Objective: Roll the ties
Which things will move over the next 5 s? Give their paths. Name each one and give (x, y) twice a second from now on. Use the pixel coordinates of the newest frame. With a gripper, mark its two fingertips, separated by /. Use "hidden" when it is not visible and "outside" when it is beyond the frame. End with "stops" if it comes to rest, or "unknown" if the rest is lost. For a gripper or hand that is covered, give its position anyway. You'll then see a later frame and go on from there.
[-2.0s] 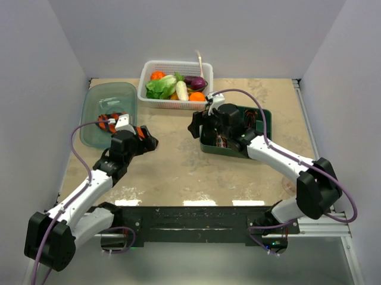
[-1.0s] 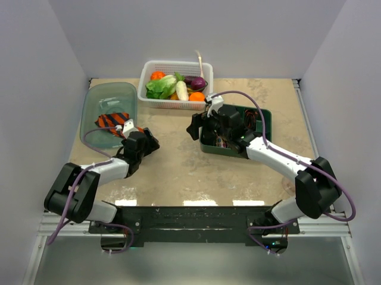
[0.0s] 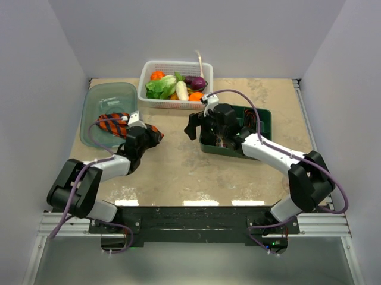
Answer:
orange and navy striped tie: (124, 125) (132, 124) (136, 126) (155, 141) (167, 149) (176, 155) (174, 161) (180, 154) (204, 140) (221, 150) (219, 173)
robot's left gripper: (158, 134)/(158, 134) (174, 126)/(174, 126) (178, 137)/(178, 137) (208, 144)/(208, 144) (215, 153)/(215, 154) (217, 166)/(217, 167) (218, 170)/(217, 171) (213, 171)/(213, 172) (218, 167)/(218, 167) (201, 150)/(201, 151) (188, 151)/(189, 152)
robot's right gripper: (185, 130)/(202, 123) (187, 111)/(200, 108) (174, 126)/(183, 125) (164, 129)/(173, 129) (149, 138)/(159, 138) (141, 144)/(150, 144) (135, 159)/(136, 159) (141, 148)/(141, 148) (188, 104)/(188, 104) (217, 118)/(217, 118) (241, 145)/(242, 145)

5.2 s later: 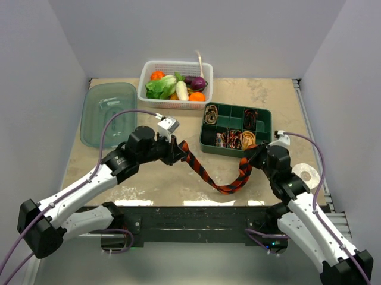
orange and navy striped tie: (219, 181) (217, 183) (214, 184) (209, 183) (206, 182) (206, 182) (205, 182) (206, 181) (208, 179) stops
robot's left gripper: (185, 153)/(186, 153) (179, 157)/(180, 158) (173, 163)/(173, 164) (169, 161)/(169, 161) (162, 163)/(163, 164) (155, 160)/(156, 161) (149, 168)/(150, 168) (149, 167)/(150, 167) (154, 168)/(154, 168) (154, 179)/(156, 180) (136, 190)/(147, 194)
robot's right gripper: (246, 151)/(246, 151) (249, 161)/(252, 163) (242, 161)/(255, 170) (236, 161)/(249, 169) (229, 167)/(241, 173) (225, 172)/(238, 178) (216, 173)/(217, 173) (210, 180)/(210, 180) (225, 172)/(225, 172) (227, 173)/(227, 173) (213, 171)/(214, 171)

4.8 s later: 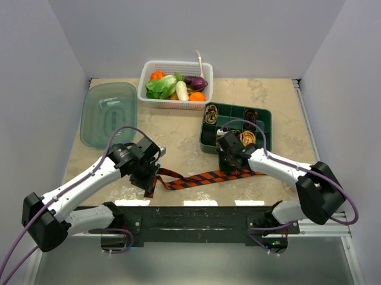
green compartment tray: (236, 131) (236, 131) (236, 131) (236, 131) (236, 131) (236, 131) (237, 127) (239, 122) (240, 119) stops
robot's left gripper: (146, 188)/(151, 190) (134, 183)/(147, 186) (156, 197)/(156, 197) (146, 203)/(146, 203) (136, 194)/(136, 194) (128, 186)/(128, 186) (132, 176)/(132, 176) (151, 161)/(158, 161) (150, 154)/(170, 155) (143, 153)/(161, 150) (139, 170)/(154, 164)
robot's right gripper: (221, 171)/(221, 171) (202, 172)/(202, 172) (196, 172)/(196, 172) (198, 169)/(198, 169) (204, 167)/(205, 167) (207, 169)/(207, 169) (216, 164)/(216, 164) (232, 150)/(232, 150) (244, 148)/(244, 148) (234, 138)/(234, 138) (197, 157)/(197, 157)

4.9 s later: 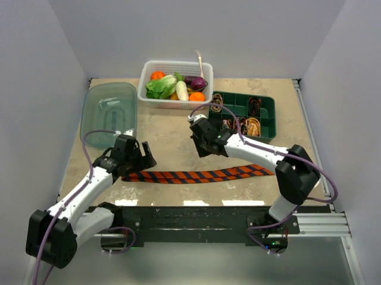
robot's left gripper: (139, 168)/(155, 163) (140, 184)/(154, 177) (147, 175)/(160, 168) (144, 174)/(157, 167) (130, 176)/(141, 166) (124, 175)/(133, 164) (126, 169)/(133, 161) (128, 168)/(132, 165) (128, 169)/(130, 167) (121, 169)/(130, 161) (123, 168)/(130, 162)
robot's right gripper: (201, 151)/(201, 151) (195, 168)/(195, 168) (198, 170)/(198, 170) (201, 165)/(201, 165) (194, 155)/(194, 155) (166, 161)/(166, 161) (150, 167)/(150, 167) (149, 168)/(149, 168) (150, 168)/(150, 168) (152, 166)/(152, 166) (155, 163)/(155, 163)

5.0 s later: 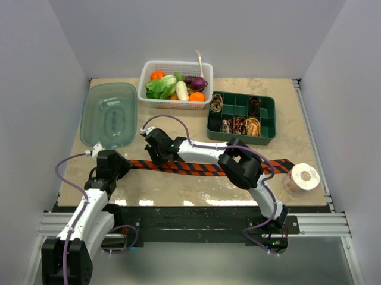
orange and navy striped tie: (215, 170) (221, 168) (224, 167) stops
robot's left gripper: (123, 168)/(130, 162) (130, 164)/(135, 160) (136, 160)/(142, 156) (140, 161)/(142, 160) (142, 160)/(142, 160) (142, 156)/(142, 156) (145, 153)/(145, 153) (151, 153)/(151, 153) (153, 153)/(153, 153) (150, 151)/(150, 151) (149, 151)/(149, 151)
robot's right gripper: (155, 163)/(155, 163) (166, 160)/(166, 160) (167, 159)/(167, 159) (167, 160)/(167, 159) (170, 160)/(170, 160) (164, 158)/(164, 158) (158, 159)/(158, 159) (157, 159)/(157, 159) (159, 157)/(159, 157) (162, 157)/(162, 157) (163, 156)/(163, 156)

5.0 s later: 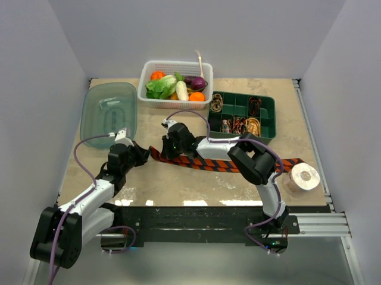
robot's left gripper: (149, 151)/(149, 151) (153, 151)/(153, 151) (154, 153)/(154, 153) (155, 154)/(155, 154) (160, 158)/(160, 158) (163, 156)/(163, 156) (163, 157)/(167, 156) (164, 156)/(168, 155) (159, 154)/(166, 152) (155, 156)/(162, 154) (151, 159)/(157, 157)
robot's right gripper: (162, 156)/(162, 156) (157, 155)/(157, 155) (154, 158)/(154, 158) (162, 154)/(162, 154) (165, 147)/(165, 147) (167, 151)/(167, 151) (167, 150)/(167, 150) (167, 153)/(167, 153) (168, 156)/(168, 156) stops

